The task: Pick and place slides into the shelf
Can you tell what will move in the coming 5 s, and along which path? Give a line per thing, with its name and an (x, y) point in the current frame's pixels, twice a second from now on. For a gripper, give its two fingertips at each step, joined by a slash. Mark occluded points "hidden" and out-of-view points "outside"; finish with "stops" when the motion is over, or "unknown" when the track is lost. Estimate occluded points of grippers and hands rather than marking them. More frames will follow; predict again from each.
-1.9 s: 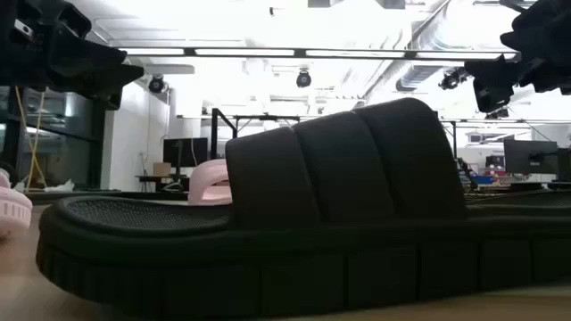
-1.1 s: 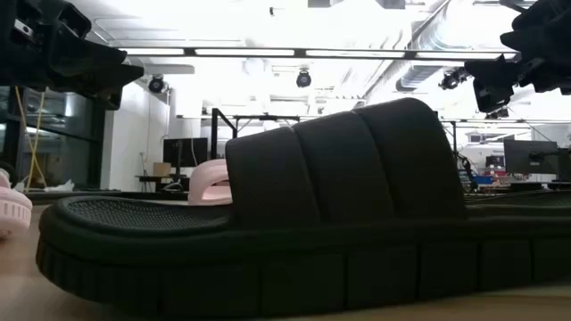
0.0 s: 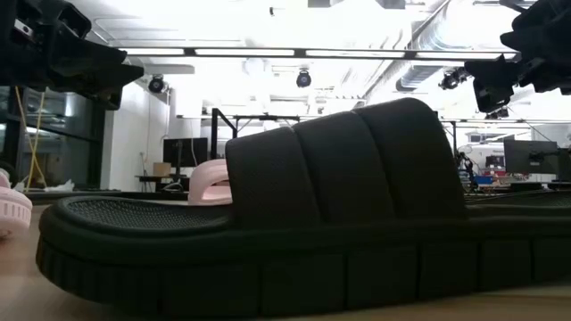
robot's left gripper: (143, 72)/(128, 60) (143, 72)/(128, 60) (143, 72)/(128, 60) (143, 72)/(128, 60) (143, 72)/(128, 60) (143, 72)/(128, 60) (143, 72)/(128, 60) (143, 67)/(128, 55) (143, 60)/(129, 46) (148, 72)/(137, 57) (143, 29)/(132, 11)
robot's right gripper: (500, 43)/(466, 67) (500, 43)/(466, 67) (500, 43)/(466, 67) (500, 43)/(466, 67) (500, 43)/(466, 67) (500, 43)/(466, 68) (500, 43)/(466, 67) (500, 44)/(466, 66) (500, 44)/(466, 66) (492, 45)/(461, 71) (465, 38)/(447, 56)

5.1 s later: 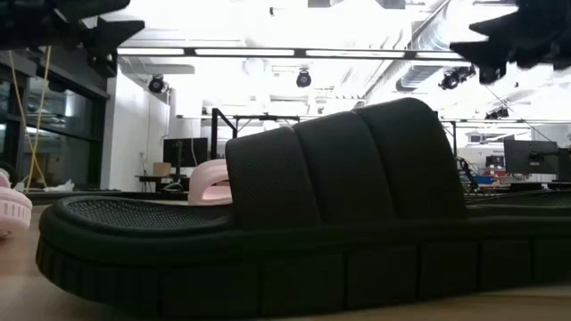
robot's left gripper: (144, 23)/(133, 4) (173, 4)/outside outside stops
robot's right gripper: (468, 25)/(450, 44) outside/(440, 5) (403, 44)/(396, 44) (394, 63)/(385, 50) (394, 98)/(381, 74) (405, 117)/(390, 91) (425, 144)/(407, 119) (421, 157)/(403, 133) (392, 199)/(377, 171) (376, 196)/(367, 170) (377, 197)/(367, 171)

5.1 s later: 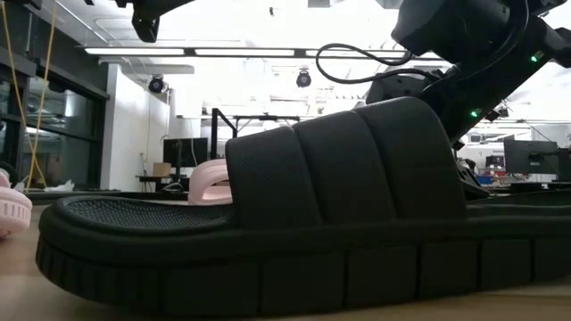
black slide sandal: hidden hidden hidden (439, 178) (430, 156) hidden hidden hidden hidden hidden hidden
robot's right gripper: (377, 197)/(367, 171) (372, 187)/(370, 180) (372, 184)/(371, 184) (373, 179)/(373, 179) (369, 149)/(369, 149) (371, 133)/(371, 133) (368, 120)/(368, 120) (361, 119)/(361, 119) (354, 125)/(354, 125) (344, 128)/(344, 128) (347, 139)/(347, 139)

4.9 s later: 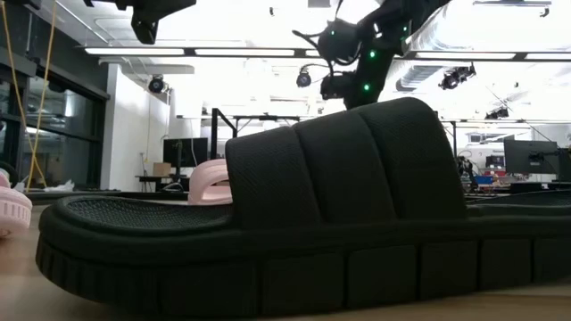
black-framed wooden shelf: (325, 161) (325, 161) (325, 161) (325, 161) (326, 161) (326, 161) (327, 161) (330, 161) (337, 161) (341, 161) (343, 161)
robot's right gripper: (348, 138)/(348, 137) (342, 153)/(342, 153) (338, 154)/(338, 154) (339, 168)/(339, 168) (340, 172)/(340, 169) (339, 174)/(340, 169) (335, 170)/(336, 164) (341, 172)/(342, 168) (348, 173)/(349, 168) (351, 172)/(352, 167) (348, 160)/(349, 157)

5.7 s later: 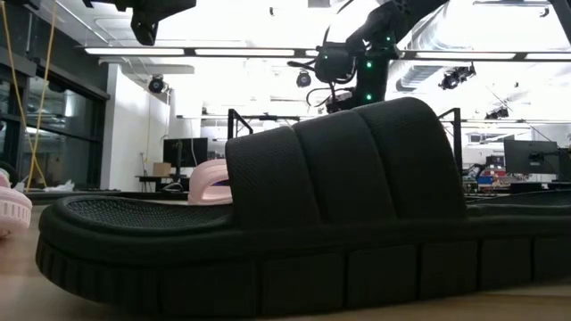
robot's left gripper: (195, 2)/outside (195, 2)/outside (195, 2)/outside (195, 2)/outside (194, 3)/outside (194, 2)/outside (196, 4)/outside (201, 21)/outside (200, 0)/outside outside outside
robot's right gripper: (363, 155)/(365, 150) (364, 155)/(365, 150) (332, 156)/(333, 154) (339, 158)/(340, 156) (330, 128)/(329, 128) (326, 117)/(325, 118) (320, 105)/(319, 108) (321, 80)/(316, 85) (351, 70)/(336, 74) (375, 88)/(346, 88) (410, 119)/(344, 103)

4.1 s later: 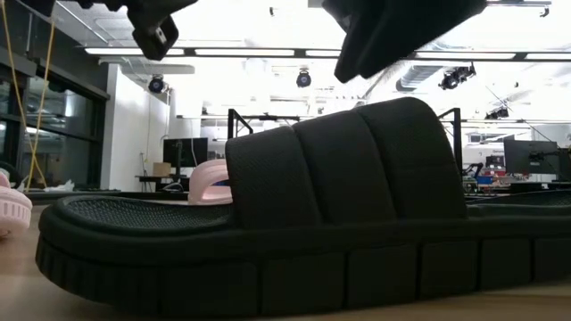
black slide sandal: (328, 226) (328, 226) (328, 226) (328, 226) (316, 223) (300, 209) (312, 174) (337, 139) (373, 94) (357, 102) (357, 90)
robot's right gripper: (358, 76)/(340, 79) (378, 84)/(340, 84) (406, 137)/(340, 115) (373, 163)/(315, 133) (319, 178)/(277, 144) (298, 160)/(286, 149) (289, 151)/(288, 150) (305, 127)/(305, 127) (328, 91)/(328, 91) (324, 104)/(324, 104) (332, 96)/(332, 96)

